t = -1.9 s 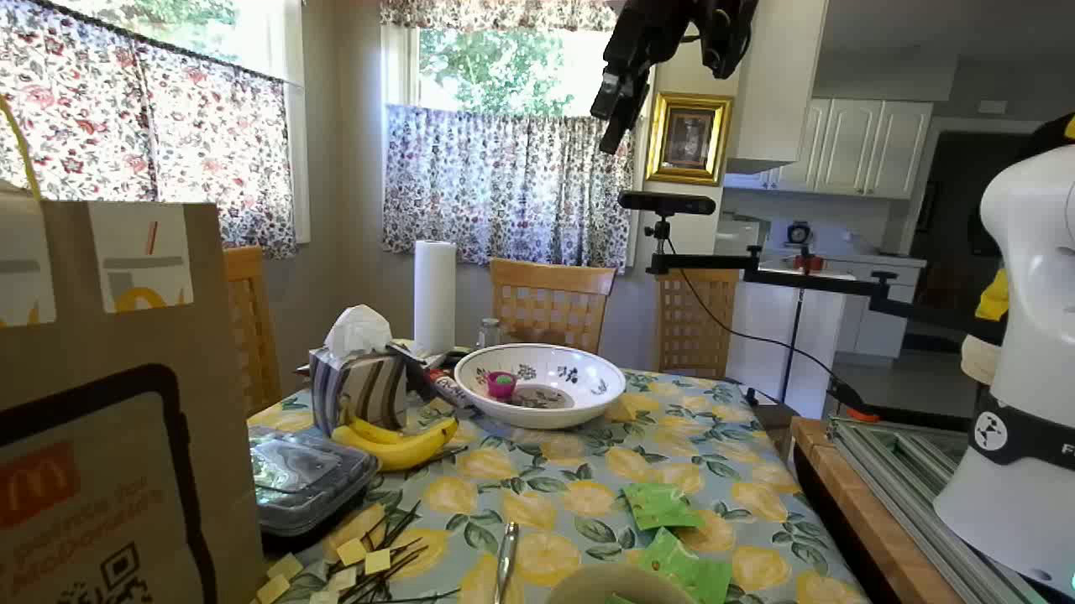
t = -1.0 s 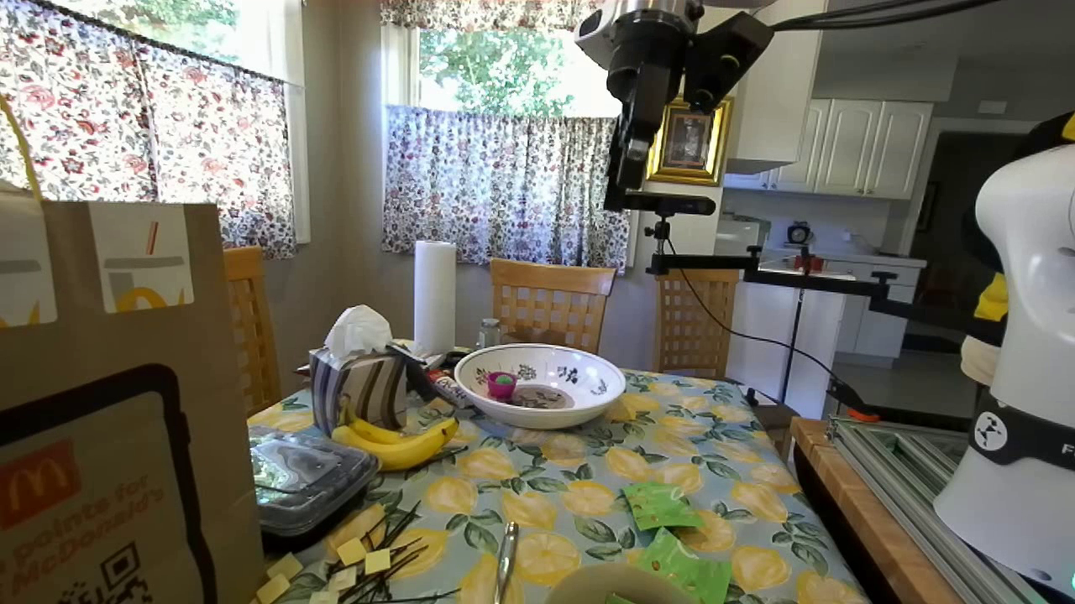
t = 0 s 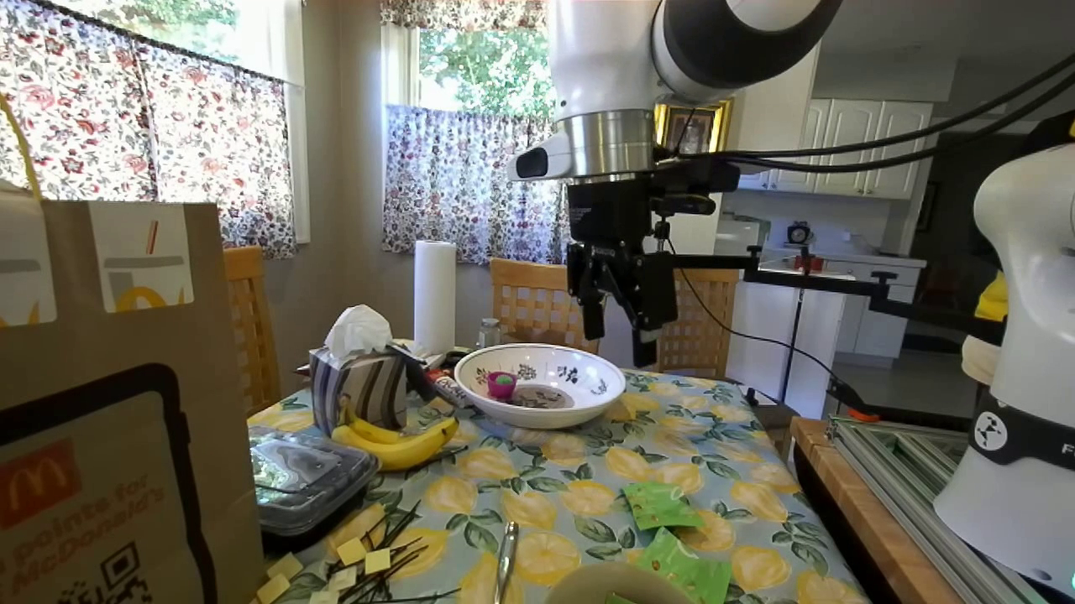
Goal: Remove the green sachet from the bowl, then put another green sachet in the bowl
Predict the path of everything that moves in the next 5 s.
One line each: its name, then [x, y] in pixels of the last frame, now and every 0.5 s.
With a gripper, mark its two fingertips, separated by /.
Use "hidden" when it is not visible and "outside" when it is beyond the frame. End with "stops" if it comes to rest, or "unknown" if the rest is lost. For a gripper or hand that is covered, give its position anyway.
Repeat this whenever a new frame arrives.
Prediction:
gripper: [597, 338]/[644, 363] [590, 364]/[633, 395] [587, 348]/[616, 371] [573, 371]/[594, 398] [600, 452]/[632, 498] [622, 511]/[666, 571] [626, 518]/[673, 579] [623, 546]/outside [629, 588]/outside [632, 599]/outside outside

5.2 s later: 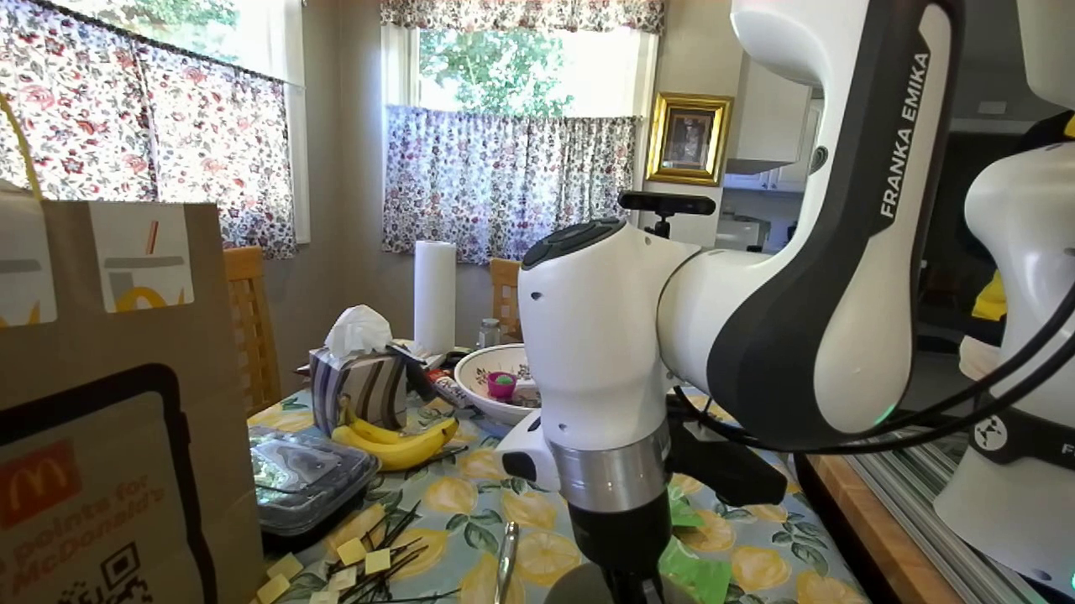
green sachet: hidden hidden hidden [619, 463] [614, 481] [605, 559] stops
gripper: outside outside [634, 511]/[636, 519] [630, 450]/[629, 454] [640, 449]/[636, 462] [646, 446]/[638, 479] [687, 475]/[682, 516] [691, 459]/[691, 510] [666, 453]/[662, 503] [655, 463]/[647, 511] [644, 490]/[637, 521]

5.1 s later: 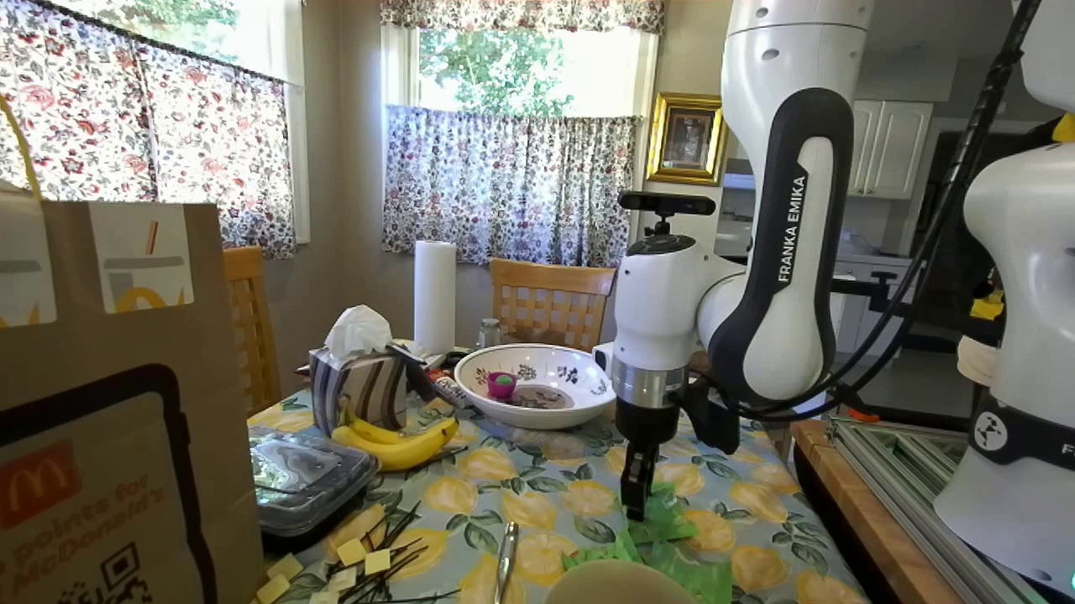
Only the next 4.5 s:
green sachet: [655, 515] [648, 510] [640, 484] [614, 460] [601, 468] [607, 509] [605, 599] stops
gripper: [641, 493]/[635, 517] [632, 497]/[631, 502] [634, 473]/[634, 474] [596, 440]/[596, 441] [574, 447]/[574, 448] [595, 484]/[595, 485] [617, 503]/[621, 525] [602, 459]/[603, 507] [642, 422]/[645, 468] [644, 386]/[646, 425]

